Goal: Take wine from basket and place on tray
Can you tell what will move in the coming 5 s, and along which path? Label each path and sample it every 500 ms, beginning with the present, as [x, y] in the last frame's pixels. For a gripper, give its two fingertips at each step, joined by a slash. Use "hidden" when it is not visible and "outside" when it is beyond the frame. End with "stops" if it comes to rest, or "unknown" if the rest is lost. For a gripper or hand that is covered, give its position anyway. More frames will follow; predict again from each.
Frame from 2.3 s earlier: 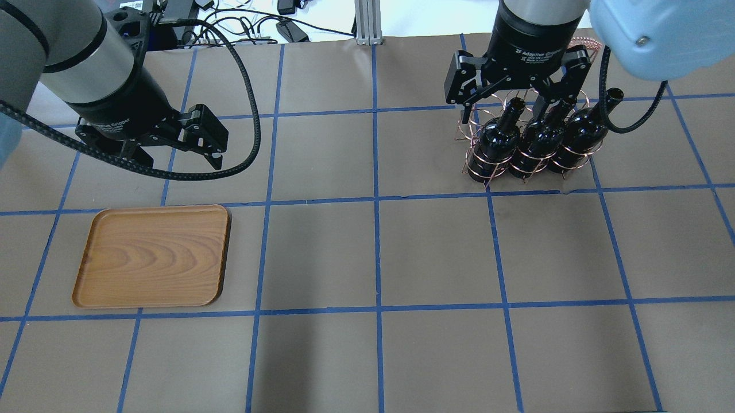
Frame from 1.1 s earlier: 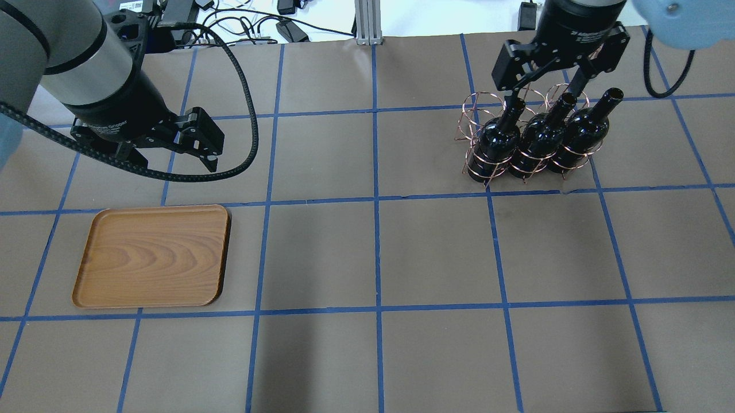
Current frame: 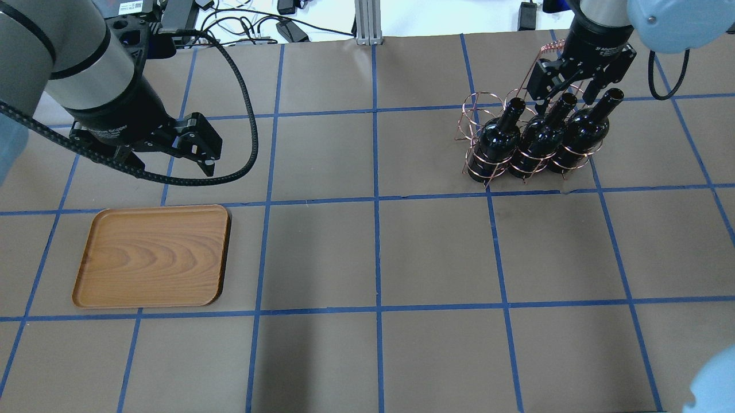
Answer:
dark wine bottle: [540, 140] [540, 140] [540, 140] [542, 137] [541, 139] [541, 139] [541, 135] [552, 117] [582, 135] [572, 177] [523, 208]
robot's left gripper: [144, 172]/[209, 170] [145, 174]/[209, 172] [144, 176]/[208, 174] [142, 175]/[207, 174] [142, 174]/[207, 173] [142, 173]/[207, 172] [142, 174]/[207, 173] [142, 174]/[207, 173] [142, 174]/[207, 173] [142, 173]/[207, 172] [127, 167]/[191, 166]
robot's right gripper: [542, 107]/[588, 97] [552, 111]/[584, 105] [551, 107]/[578, 102] [546, 105]/[571, 102] [550, 106]/[569, 104] [551, 108]/[567, 106] [552, 104]/[569, 102] [570, 84]/[589, 82] [605, 94]/[629, 90] [621, 134]/[648, 131] [543, 179]/[568, 178]

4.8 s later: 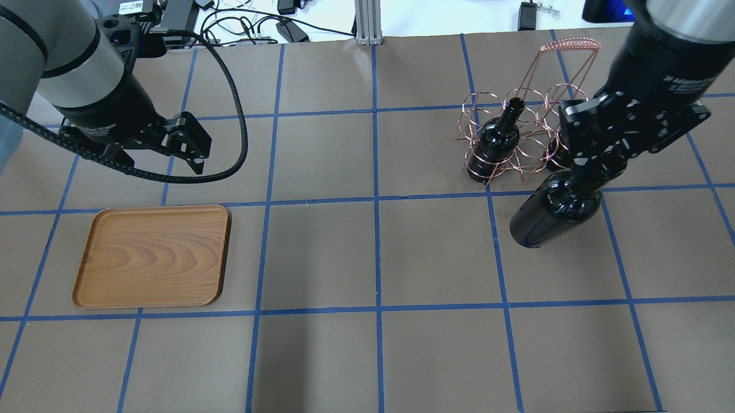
dark wine bottle: [557, 208] [462, 209] [382, 207] [350, 220] [348, 232] [351, 243] [349, 237] stops
robot's left gripper: [134, 169]/[198, 168] [116, 165]/[181, 163] [95, 162]/[160, 161] [88, 162]/[153, 160] [87, 162]/[152, 160] [88, 162]/[153, 161] [89, 163]/[154, 162] [90, 164]/[154, 162] [107, 163]/[170, 161] [179, 166]/[242, 162] [260, 189]/[323, 187]
robot's right gripper: [578, 172]/[604, 171] [462, 181]/[485, 182] [372, 182]/[392, 184] [332, 195]/[350, 198] [334, 216]/[352, 218] [338, 222]/[357, 224] [336, 216]/[355, 218] [325, 212]/[366, 217] [352, 171]/[409, 173] [450, 115]/[512, 108] [497, 103]/[564, 94]

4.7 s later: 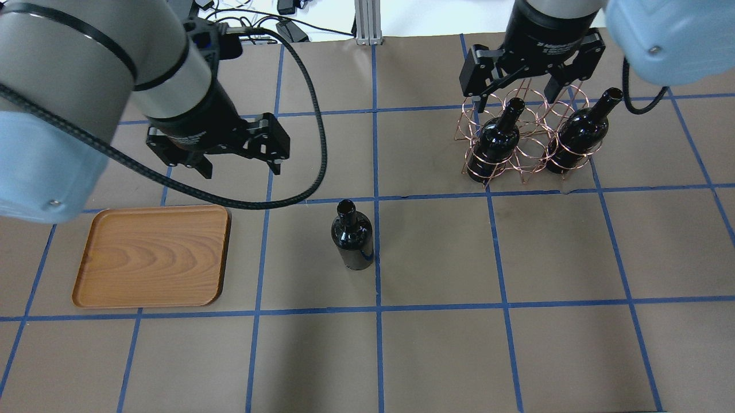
robot's left gripper: [211, 172]/[274, 168] [283, 198]/[345, 199] [318, 215]/[374, 219] [325, 222]/[376, 228] [337, 225]/[364, 229] [350, 225]/[350, 225] [334, 222]/[365, 227] [326, 206]/[378, 212] [326, 212]/[376, 218] [345, 218]/[363, 220] [336, 204]/[355, 206]
robot's right gripper: [479, 106]/[543, 98] [498, 102]/[565, 93] [496, 93]/[563, 85] stops

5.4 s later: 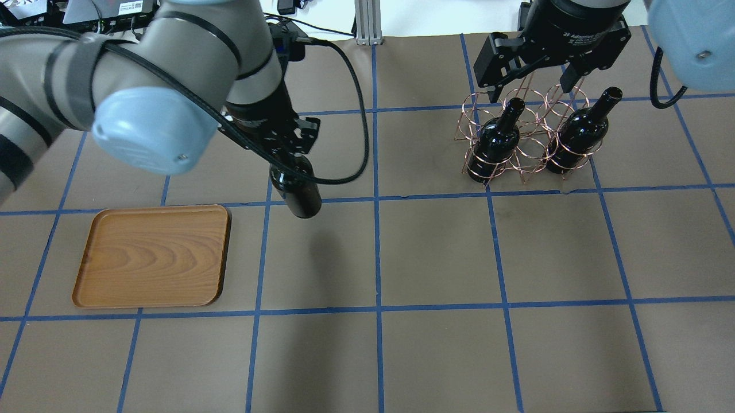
dark wine bottle: [295, 185] [201, 172] [134, 206] [123, 222] [122, 229] stops
robot's left gripper: [276, 160]/[295, 161] [165, 141]/[184, 143] [95, 174]/[113, 176] [78, 194]/[96, 195] [77, 197]/[95, 199] [75, 200]/[99, 202] [48, 194]/[101, 195] [43, 172]/[104, 168] [109, 156]/[172, 153] [135, 161]/[199, 158] [135, 167]/[200, 164]
robot's right gripper: [494, 95]/[561, 86] [493, 96]/[560, 87] [490, 97]/[556, 87] [492, 96]/[559, 85] [494, 99]/[561, 88] [494, 100]/[562, 89] [495, 102]/[563, 90] [495, 104]/[564, 93] [497, 105]/[566, 93] [499, 115]/[568, 103] [498, 117]/[568, 109]

